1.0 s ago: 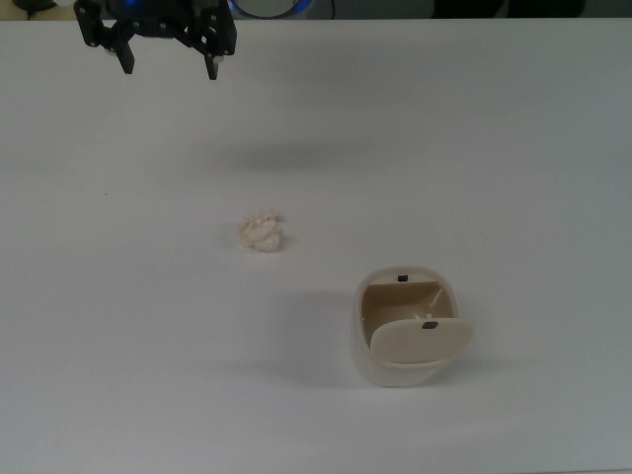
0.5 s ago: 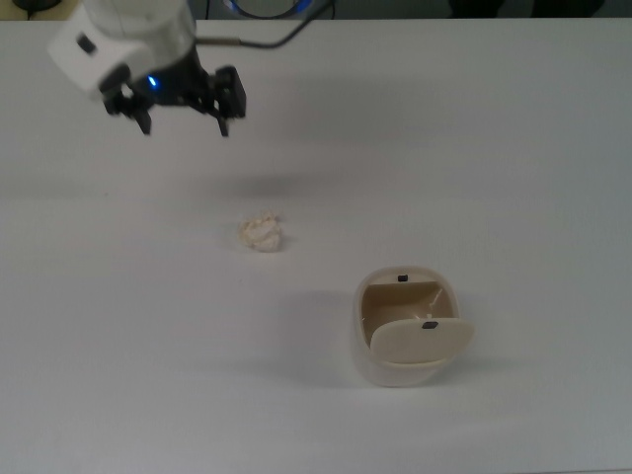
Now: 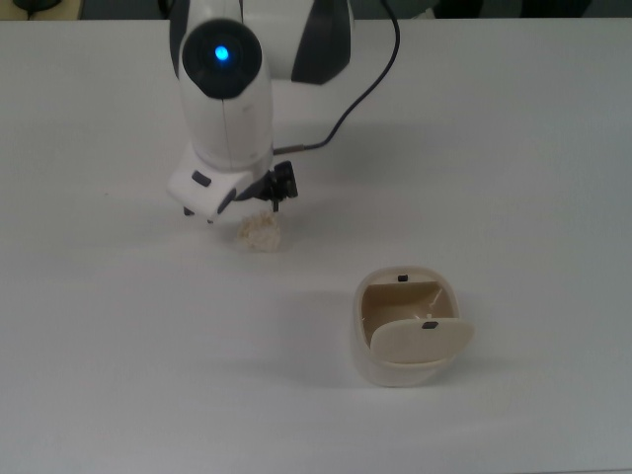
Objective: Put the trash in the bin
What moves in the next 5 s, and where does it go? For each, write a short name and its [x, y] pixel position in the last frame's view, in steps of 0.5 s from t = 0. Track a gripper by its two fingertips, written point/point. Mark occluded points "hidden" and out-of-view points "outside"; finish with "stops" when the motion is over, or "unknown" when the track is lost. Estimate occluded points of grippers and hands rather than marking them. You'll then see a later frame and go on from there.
crumpled white paper ball: [261, 232] [253, 237] [269, 236] [291, 238] [345, 246] [396, 306] [387, 325] stops
gripper: [214, 215]/[274, 205] [234, 238]/[273, 231] [256, 238]/[268, 235] [248, 217]/[249, 217] [321, 241]/[322, 241] [371, 301]/[374, 301] [364, 287]/[402, 281] [256, 185]/[325, 179] [148, 98]/[224, 101] stops

